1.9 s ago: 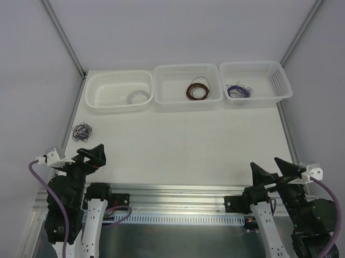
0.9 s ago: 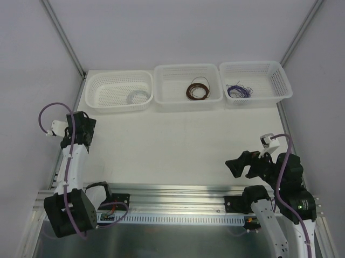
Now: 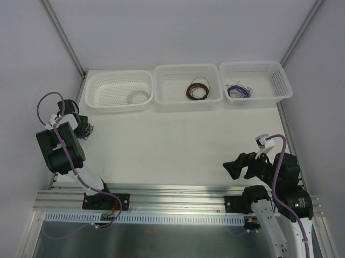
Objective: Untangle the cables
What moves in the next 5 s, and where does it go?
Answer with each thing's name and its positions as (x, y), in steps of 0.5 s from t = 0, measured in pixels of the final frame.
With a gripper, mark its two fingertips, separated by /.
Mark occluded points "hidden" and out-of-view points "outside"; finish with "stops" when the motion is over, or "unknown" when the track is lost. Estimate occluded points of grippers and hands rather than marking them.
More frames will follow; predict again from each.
tangled bundle of cables: (85, 131) (101, 129) (150, 141) (169, 153) (174, 158) (174, 157) (173, 157) (173, 157) (179, 154) (201, 150) (217, 150)
purple cable: (85, 131) (101, 129) (150, 141) (169, 153) (174, 158) (174, 157) (173, 157) (173, 157) (176, 150) (176, 141) (173, 137)
thin white cable: (85, 131) (101, 129) (150, 141) (169, 153) (174, 158) (174, 157) (173, 157) (173, 157) (179, 154) (201, 150) (217, 150)
thin white cable: (85, 131) (101, 129) (150, 141) (169, 153) (174, 158) (174, 157) (173, 157) (173, 157) (179, 154) (201, 150) (217, 150)
robot's left gripper: (85, 134)/(86, 124) (97, 130)/(98, 128) (151, 139)/(153, 139) (172, 155)/(178, 159) (159, 153)/(172, 157) (166, 151)/(172, 152) (170, 152)/(171, 152) (171, 150)/(171, 150) (162, 138)/(163, 138) (128, 120)/(128, 120) (95, 112)/(96, 111)
robot's right gripper: (224, 163)/(240, 158) (223, 163)/(238, 158) (218, 161)/(232, 158) (204, 164)/(218, 161) (196, 158)/(210, 156) (188, 156)/(201, 154) (180, 152)/(194, 152) (175, 156)/(185, 156) (186, 153)/(187, 153) (213, 150)/(214, 150) (229, 151)/(229, 151)

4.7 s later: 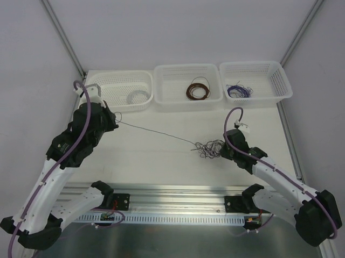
tangled bundle of cables: (211, 149) (220, 150) (221, 152) (216, 153) (210, 153) (205, 153) (205, 153) (205, 153) (209, 152) (213, 152) (217, 156)
purple cable: (176, 138) (170, 138) (166, 142) (166, 147) (170, 152) (174, 154) (174, 154) (174, 154) (163, 146) (143, 137) (98, 137)
thin white cable: (211, 149) (220, 150) (221, 152) (216, 153) (210, 153) (205, 153) (205, 153) (205, 153) (209, 152) (213, 152) (217, 156)
thin white cable: (211, 149) (220, 150) (221, 152) (216, 153) (210, 153) (205, 153) (205, 153) (205, 153) (209, 152) (213, 152) (217, 156)
robot's left gripper: (113, 115)/(114, 114) (81, 113)/(82, 113) (56, 108)/(57, 108) (92, 113)/(93, 113) (128, 139)/(143, 142) (159, 148)/(173, 155) (176, 147)/(183, 159) (180, 155)/(180, 155) (156, 129)/(156, 129) (106, 114)/(107, 114) (93, 109)/(94, 109)
robot's right gripper: (222, 150)/(222, 150) (231, 153)/(231, 153) (236, 152)/(236, 152) (229, 151)/(229, 152) (214, 153)/(214, 153) (214, 150)/(214, 150) (214, 149)/(214, 149) (215, 151)/(215, 151) (222, 151)/(222, 151) (227, 153)/(227, 153) (228, 154)/(229, 154)

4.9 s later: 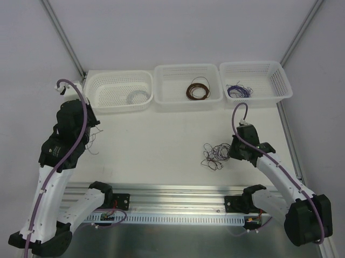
purple cable: (92, 137) (141, 134) (160, 142) (170, 148) (174, 152) (174, 152) (188, 143) (233, 91) (237, 76) (241, 79) (240, 82)
robot's left gripper: (89, 110)/(90, 110) (124, 111)/(124, 111) (158, 124)/(158, 124) (170, 128)/(170, 128) (176, 125)/(177, 125) (173, 120)/(175, 120) (141, 102)/(161, 107) (131, 125)/(151, 129) (133, 127)/(152, 133) (135, 128)/(153, 135) (136, 129)/(154, 135)
robot's right gripper: (229, 154)/(229, 154) (215, 148)/(228, 149) (188, 148)/(202, 139) (164, 148)/(176, 135) (157, 142)/(167, 133) (167, 133)/(167, 133) (187, 113)/(187, 113) (241, 51)/(241, 51) (253, 35)/(253, 35) (255, 54)/(261, 54) (254, 70)/(272, 74)

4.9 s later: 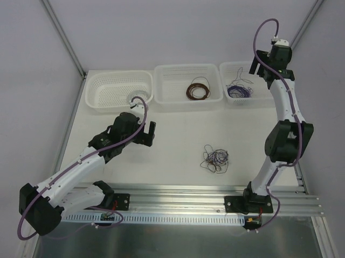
tangled bundle of cables: (216, 159) (216, 159) (212, 160) (198, 162) (196, 163) (195, 163) (193, 161) (191, 158) stops
thin white cable: (216, 159) (216, 159) (212, 160) (198, 162) (196, 163) (195, 163) (192, 160) (181, 151) (181, 150) (185, 153) (186, 154)
thin white cable: (216, 159) (216, 159) (212, 160) (198, 162) (196, 163) (195, 163) (193, 161) (191, 157) stops
robot's left gripper: (135, 128)/(154, 135) (141, 130)/(159, 137) (143, 132)/(160, 139) (148, 136)/(164, 144) (165, 155)/(180, 160) (181, 159)/(186, 160) (182, 152)/(183, 153) (154, 124)/(155, 124) (129, 114)/(130, 114) (139, 131)/(141, 131) (174, 146)/(186, 151)
robot's right gripper: (254, 69)/(272, 73) (224, 123)/(240, 125) (212, 157)/(223, 157) (192, 158)/(201, 156) (196, 153)/(207, 153) (195, 157)/(205, 158) (199, 158)/(200, 158) (206, 158)/(206, 158) (204, 147)/(205, 148) (207, 155)/(218, 155) (211, 150)/(230, 152)

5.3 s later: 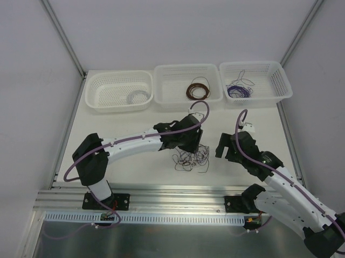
thin white cable: (186, 154) (186, 154) (187, 153) (188, 147) (171, 133) (142, 114) (124, 107) (133, 118) (140, 130) (139, 139) (137, 135)
thin white cable: (190, 155) (190, 155) (190, 155) (189, 153) (185, 148) (178, 141) (176, 138) (176, 136) (177, 136) (178, 137) (181, 140)
robot's left gripper: (192, 147)/(198, 149) (193, 153)/(196, 154) (195, 151)/(196, 151) (195, 141)/(195, 141) (167, 113)/(167, 113) (132, 88)/(133, 88) (104, 81)/(105, 81) (131, 106)/(132, 107) (139, 126)/(140, 126) (138, 128)/(139, 128) (126, 122)/(127, 122)
robot's right gripper: (217, 150)/(236, 153) (218, 151)/(237, 155) (206, 155)/(223, 158) (200, 155)/(211, 158) (205, 156)/(213, 159) (209, 158)/(217, 161) (216, 158)/(224, 162) (215, 149)/(226, 150) (191, 140)/(200, 136) (182, 136)/(189, 132) (191, 140)/(191, 140)

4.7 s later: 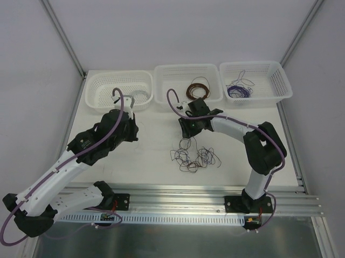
thin white cable: (139, 141) (128, 133) (105, 122) (102, 103) (105, 94) (114, 91) (119, 91) (122, 93) (125, 94) stops
thin white cable: (178, 137) (188, 138) (204, 136) (206, 142) (207, 146) (206, 148) (202, 148) (196, 147) (191, 146) (187, 145) (183, 140)
robot's left gripper: (137, 128)/(138, 128) (116, 119)/(117, 119) (93, 121)/(94, 121) (97, 100)/(98, 100) (96, 56)/(97, 55) (113, 65)/(113, 65) (106, 86)/(121, 82) (142, 102)/(159, 108) (172, 127)/(180, 140) (183, 141)/(184, 145) (177, 131)/(178, 131)
robot's right gripper: (184, 136)/(188, 134) (193, 137)/(193, 137) (215, 129)/(215, 129) (212, 142)/(213, 142) (206, 150)/(206, 150) (205, 151)/(205, 151) (205, 148)/(205, 148) (197, 134)/(197, 134) (187, 143)/(187, 143) (187, 145)/(187, 145) (191, 151)/(196, 143)

